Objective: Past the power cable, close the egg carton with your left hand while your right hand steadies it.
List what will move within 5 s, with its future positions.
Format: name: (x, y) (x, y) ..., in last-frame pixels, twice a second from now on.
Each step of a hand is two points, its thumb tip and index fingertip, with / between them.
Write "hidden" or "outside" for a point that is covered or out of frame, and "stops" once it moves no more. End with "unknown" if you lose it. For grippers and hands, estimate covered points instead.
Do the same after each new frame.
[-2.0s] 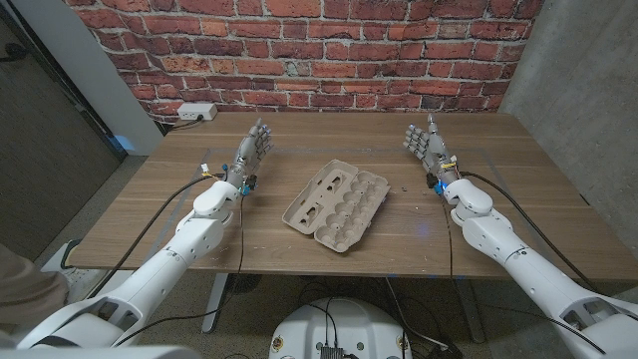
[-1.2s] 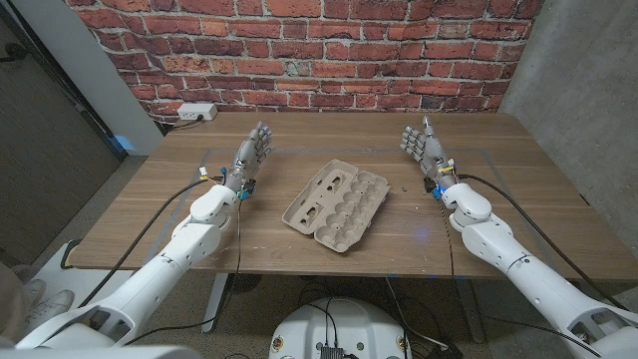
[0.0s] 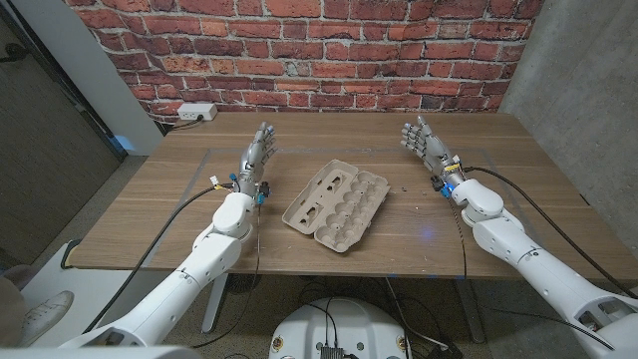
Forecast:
left robot hand: (264, 123)/(272, 128) (271, 125)/(274, 130) (281, 132)/(272, 129) (280, 137)/(271, 130) (280, 147)/(266, 130) (288, 157)/(270, 136) (297, 165)/(281, 141) (304, 169)/(288, 141) (309, 173)/(295, 142) (314, 179)/(298, 147) (317, 184)/(300, 151)

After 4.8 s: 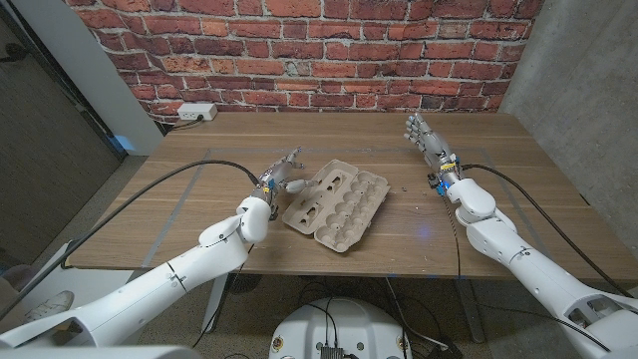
cardboard egg carton: (336, 205) (336, 205) (336, 205) (336, 205) (337, 206) (334, 211) (315, 213) (306, 201) (302, 193) (299, 186) (297, 180)
left robot hand: (318, 182)/(300, 149) (315, 186)/(300, 154) (320, 190)/(302, 158) (320, 192)/(306, 159) (321, 192)/(308, 158) (319, 191)/(309, 156) (316, 190)/(309, 153) (312, 177)/(305, 140) (309, 167)/(301, 131) (306, 161)/(297, 125) (303, 155)/(293, 118)

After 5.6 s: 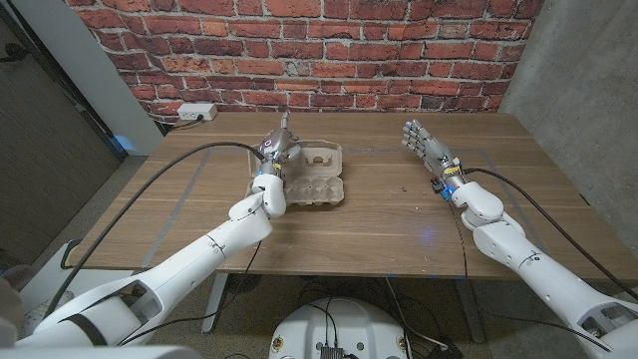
cardboard egg carton: (295, 173) (292, 170) (289, 167) (287, 164) (285, 164) (283, 163) (282, 162) stops
left robot hand: (300, 149)/(288, 111) (298, 146)/(285, 108) (295, 144)/(281, 105) stops
right robot hand: (414, 120)/(407, 124) (405, 124)/(398, 126) (396, 129)/(390, 129) (388, 134)/(382, 132) (381, 139)/(379, 135) (376, 145)/(376, 138) (372, 150)/(371, 143) (367, 156)/(366, 148) (360, 161)/(359, 154) (353, 166)/(352, 159) (350, 171)/(349, 165)

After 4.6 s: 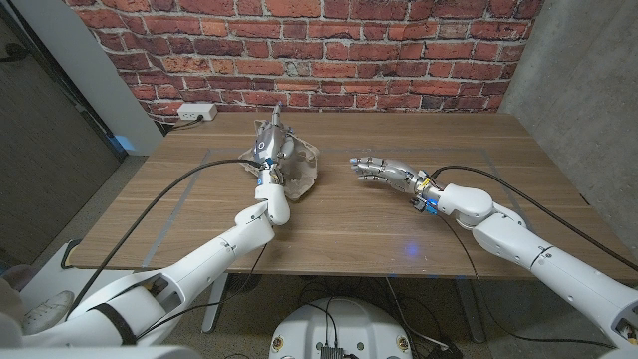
cardboard egg carton: (280, 160) (279, 159) (290, 159) (300, 159) (296, 161) (295, 163) (296, 163) stops
right robot hand: (352, 167)/(351, 161) (350, 173)/(349, 166) (351, 174)/(350, 165) (353, 175)/(351, 165) (359, 178)/(353, 159) (365, 185)/(350, 158) (367, 195)/(343, 168) (371, 199)/(338, 174) (368, 197)/(332, 174) (363, 196)/(326, 174) (360, 197)/(319, 177)

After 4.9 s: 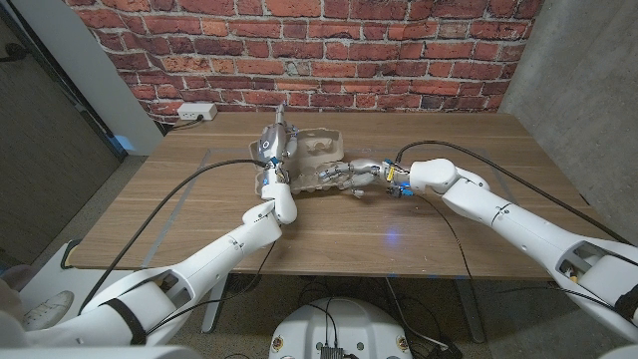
cardboard egg carton: (300, 162) (301, 162) (302, 162) (307, 162) (313, 162) (313, 160) (313, 159) (313, 158) (313, 158) (316, 160) (318, 165)
left robot hand: (296, 139)/(283, 102) (298, 139)/(284, 102) (301, 138)/(288, 102) (307, 137)/(297, 102) (313, 136)/(306, 103) (323, 130)/(307, 112) (323, 128)/(307, 111) (324, 126)/(308, 111) (325, 123)/(309, 109) stops
right robot hand: (360, 196)/(319, 177) (359, 197)/(317, 178) (359, 198)/(318, 179) (361, 198)/(321, 181) (362, 199)/(325, 178) (365, 197)/(330, 177) stops

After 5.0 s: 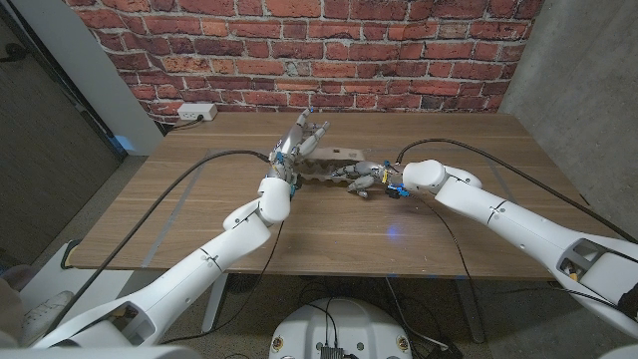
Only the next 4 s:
left robot hand: (328, 124)/(312, 108) (325, 126)/(309, 110) (323, 127)/(307, 111) (325, 124)/(308, 109) (326, 124)/(310, 108) (322, 125)/(307, 109) (313, 125)/(299, 108) (304, 125)/(290, 108) (298, 125)/(285, 108)
right robot hand: (366, 195)/(332, 175) (366, 196)/(333, 175) (367, 195)/(333, 174) (368, 191)/(333, 169) (372, 189)/(337, 168) (377, 184)/(345, 165) (366, 170)/(344, 154) (355, 157)/(343, 142) (349, 149)/(343, 136)

